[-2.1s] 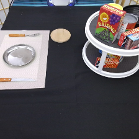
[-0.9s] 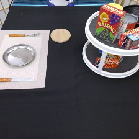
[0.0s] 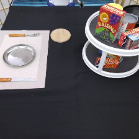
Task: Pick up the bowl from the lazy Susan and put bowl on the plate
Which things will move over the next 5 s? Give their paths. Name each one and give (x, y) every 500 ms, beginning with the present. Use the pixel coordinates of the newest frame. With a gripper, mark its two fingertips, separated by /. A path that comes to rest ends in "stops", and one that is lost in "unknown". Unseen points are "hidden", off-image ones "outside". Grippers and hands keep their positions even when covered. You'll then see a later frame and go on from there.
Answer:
black bowl: (135, 15) (135, 15) (135, 15) (135, 15) (134, 14) (131, 13) (124, 11) (122, 11) (120, 11) (119, 11) (119, 11)
red raisins box: (110, 24) (110, 24) (110, 24) (110, 24) (112, 25) (115, 26) (126, 29) (129, 29) (131, 29) (133, 30) (133, 30)
green and yellow canister: (112, 18) (112, 18) (112, 18) (112, 18) (112, 18) (113, 20) (116, 24) (118, 24) (119, 25) (121, 25) (121, 25)
red butter box: (131, 36) (131, 36) (131, 36) (131, 36) (133, 36) (135, 35) (138, 33) hidden hidden hidden hidden
brown and blue box: (136, 41) (136, 41) (136, 41) (136, 41) (138, 41) (138, 41) hidden hidden hidden hidden hidden
red butter box: (107, 63) (107, 63) (107, 63) (107, 63) (109, 63) (113, 64) (122, 64) (124, 63) (125, 63) (127, 62) (127, 62)
yellow and blue can: hidden hidden hidden hidden hidden hidden (94, 45) (94, 47) (94, 48) (94, 49) (94, 49)
gripper: (84, 6)/outside (87, 12)/(103, 2) (86, 20)/(101, 11) (86, 26)/(99, 18) (85, 29)/(98, 21) (83, 34)/(96, 27) (84, 41)/(98, 33) (84, 40)/(98, 32) (83, 27)/(97, 17) (84, 22)/(97, 12) (84, 25)/(96, 17)

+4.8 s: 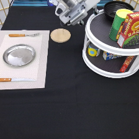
black bowl: (119, 11) (119, 11) (116, 12) (109, 14) (105, 17) stops
red raisins box: (133, 30) (133, 30) (136, 29) (138, 27) hidden hidden hidden hidden hidden hidden hidden
green and yellow canister: (121, 25) (121, 25) (123, 26) (129, 26) (134, 24) (135, 24) stops
red and green can: hidden hidden hidden (134, 20) (130, 17) stops
red butter box: (127, 62) (127, 62) (130, 61) (134, 57) (135, 52) (135, 50) stops
blue and yellow box: (114, 52) (114, 52) (114, 52) (115, 52) (117, 51) stops
yellow and blue can: (94, 49) (94, 49) (95, 51) (99, 56) (105, 60) (107, 61) stops
gripper: (84, 24)/(96, 15) (83, 26)/(95, 18) (83, 30)/(95, 23) (84, 37)/(97, 29) (86, 44)/(99, 35) (86, 37)/(99, 26) (87, 21)/(101, 8) (83, 15)/(98, 3) (86, 15)/(101, 5) (85, 19)/(101, 11) (85, 20)/(98, 15)

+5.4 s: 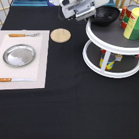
black bowl: (104, 16) (103, 15) (97, 8) (75, 5) (55, 3) (37, 3) (21, 5) (12, 19) (7, 30) (8, 41) (15, 49)
gripper: (88, 20)/(93, 17) (90, 15)/(90, 15) (82, 7)/(82, 7) (61, 2)/(61, 2) (42, 1)/(42, 1) outside (13, 2)/(13, 2) (9, 16)/(9, 16) (10, 26)/(10, 26) (12, 36)/(12, 36) (20, 44)/(20, 44)

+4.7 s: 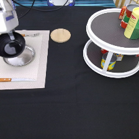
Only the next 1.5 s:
black bowl: (10, 45) (19, 52) stops
gripper: (15, 40)/(15, 40) (22, 46)/(22, 46) (23, 46)/(22, 46) (24, 42)/(21, 48)

